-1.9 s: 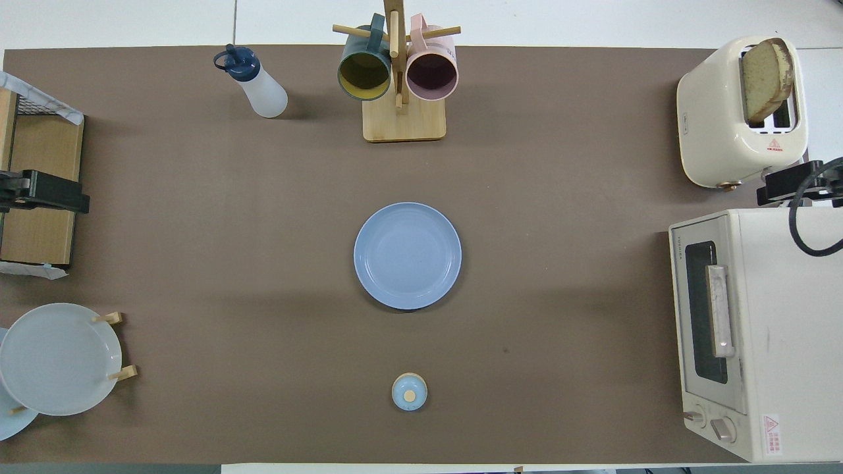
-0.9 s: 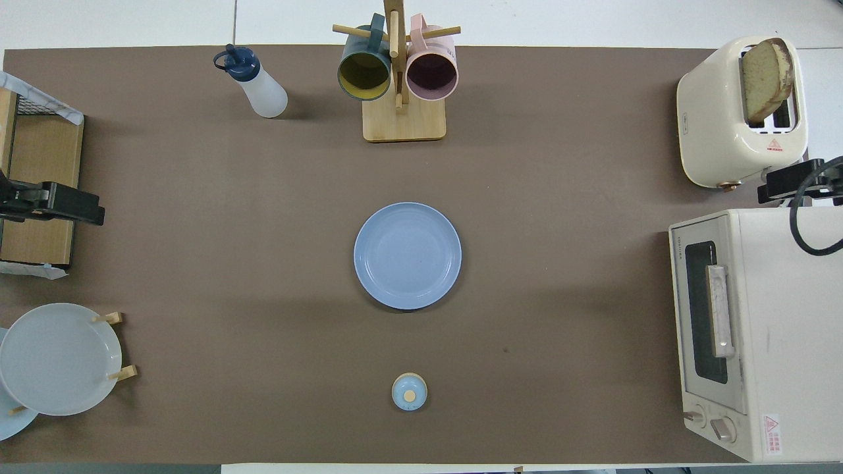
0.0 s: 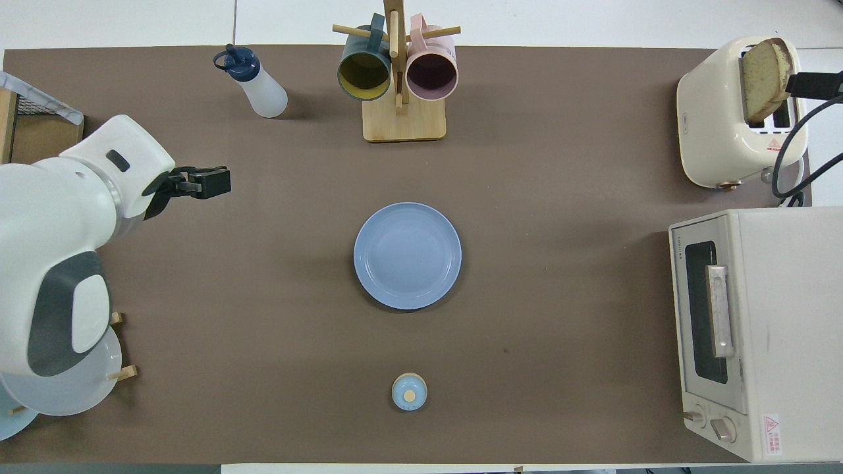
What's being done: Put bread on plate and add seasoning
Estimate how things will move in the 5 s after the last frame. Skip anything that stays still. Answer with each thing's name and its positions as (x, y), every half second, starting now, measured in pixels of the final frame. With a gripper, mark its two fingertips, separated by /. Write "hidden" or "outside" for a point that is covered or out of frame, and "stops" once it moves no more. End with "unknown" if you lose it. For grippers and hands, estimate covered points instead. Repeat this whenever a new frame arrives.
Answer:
slice of bread: (765, 83) (765, 83) (765, 84) (756, 76) (665, 97) (541, 177) (480, 220) (398, 251) (393, 255) (398, 258) (412, 257)
robot's left gripper: (235, 167)/(176, 165) (292, 149)/(244, 146) (285, 106)/(238, 105) (284, 88)/(237, 89) (285, 87)/(238, 90) (278, 80)/(231, 85) (275, 74)/(228, 79) (279, 74)/(232, 79) (271, 74)/(245, 76) (261, 69)/(238, 71) (262, 67)/(239, 68)
robot's right gripper: outside/(778, 78) (816, 72)/(763, 79) (781, 81)/(773, 81) (824, 62)/(818, 63) (686, 73)/(681, 75) (542, 170)/(537, 170) (442, 230)/(438, 230) (404, 245)/(400, 244) (401, 252)/(397, 252) (417, 262)/(412, 262) (446, 253)/(412, 250)

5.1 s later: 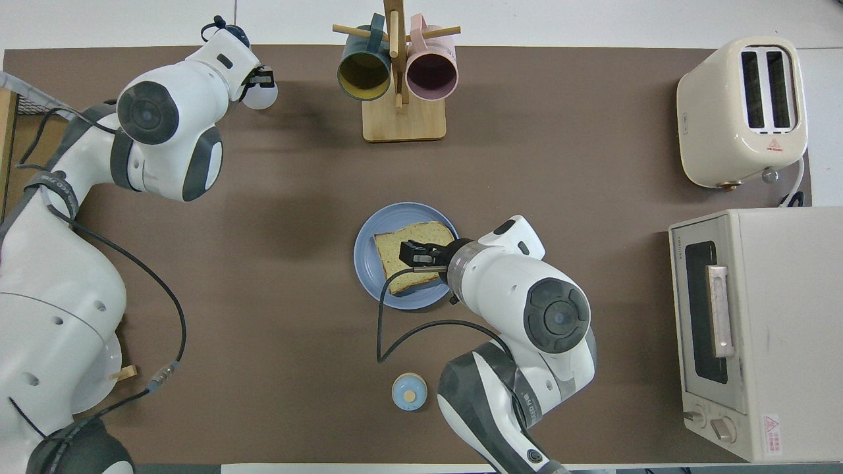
squeeze bottle with blue cap: (246, 71) (223, 95) (228, 170) (240, 252) (245, 290) (246, 298) stops
robot's left gripper: (259, 66)/(237, 66) (234, 88)/(211, 75) (219, 197)/(208, 171) (244, 295)/(241, 266) (251, 324)/(247, 295) (255, 326)/(251, 297) stops
robot's right gripper: (453, 250)/(411, 247) (492, 222)/(441, 219) (574, 191)/(515, 193) (639, 203)/(575, 204) (543, 244)/(480, 246) (410, 280)/(340, 278) (326, 291)/(281, 289) (325, 289)/(288, 287) (316, 298)/(286, 297) (310, 298)/(291, 298) (308, 300)/(291, 300)

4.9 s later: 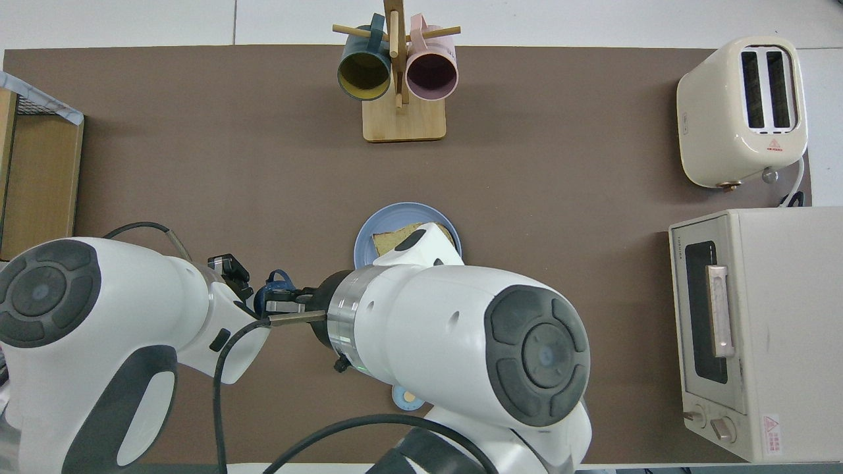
squeeze bottle with blue cap: (246, 302) (246, 302) (246, 302) (246, 302) (246, 302) (248, 301) (250, 301) (245, 290) (256, 279) (300, 255) (329, 248)
robot's left gripper: (259, 327)/(254, 298) (258, 327)/(254, 298) (258, 327)/(254, 298) (258, 327)/(254, 298) (257, 326)/(253, 298) (258, 324)/(253, 295) (260, 325)/(255, 296) (248, 308)/(243, 279) (255, 281)/(251, 253) (294, 262)/(294, 234) (312, 249)/(314, 223)
robot's right gripper: (309, 300)/(290, 300) (301, 300)/(297, 300) (304, 296)/(299, 295) (316, 292)/(282, 291) (303, 293)/(295, 292) (310, 275)/(303, 274) (352, 247)/(329, 241) (629, 173)/(567, 171) (759, 189)/(688, 192) (779, 201)/(708, 202) (792, 205)/(722, 209)

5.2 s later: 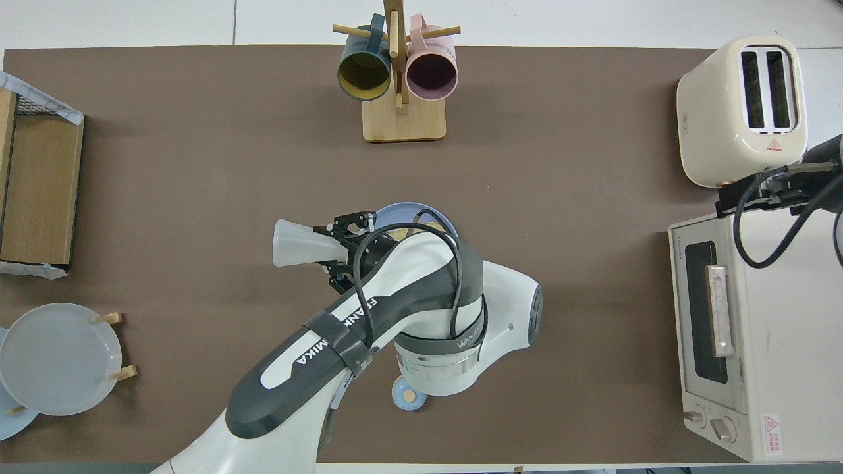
squeeze bottle with blue cap: (336, 248) (333, 233) (344, 223) (344, 223) (340, 220) (363, 233) (343, 213) (332, 202) (327, 198) (287, 157) (251, 89)
robot's left gripper: (305, 247)/(308, 221) (314, 236)/(320, 212) (329, 223)/(338, 200) (338, 226)/(350, 205) (312, 217)/(323, 196) (358, 238)/(371, 218) (324, 213)/(335, 192) (336, 219)/(347, 199) (311, 208)/(312, 183) (266, 150)/(246, 127) (258, 95)/(232, 84)

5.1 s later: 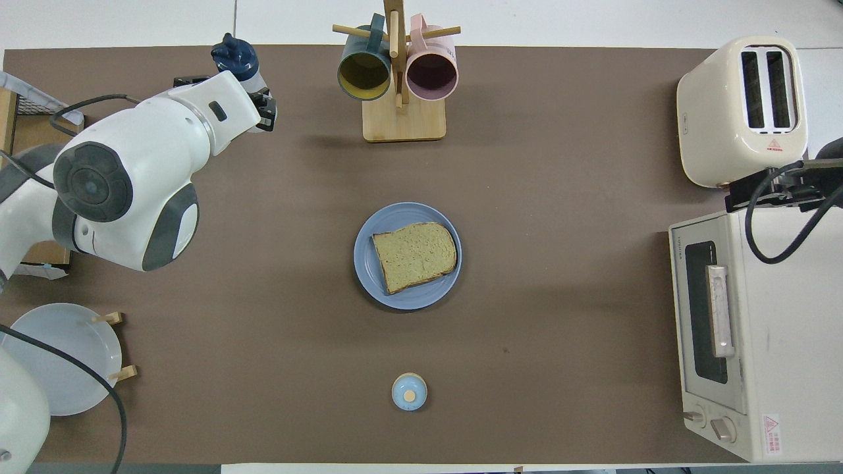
squeeze bottle with blue cap: (245, 76) (254, 82) (259, 84) (259, 88) (257, 93) (253, 91) (241, 86) (263, 111) (295, 123) (333, 123) (332, 124)
robot's left gripper: (262, 89)/(236, 80) (269, 80)/(245, 74) (272, 86)/(250, 78) (271, 92)/(254, 86) (278, 97)/(241, 84) (275, 99)/(233, 84) (246, 116)/(200, 101) (295, 167)/(248, 146) (279, 154)/(239, 140) (277, 143)/(237, 132) (315, 124)/(271, 125)

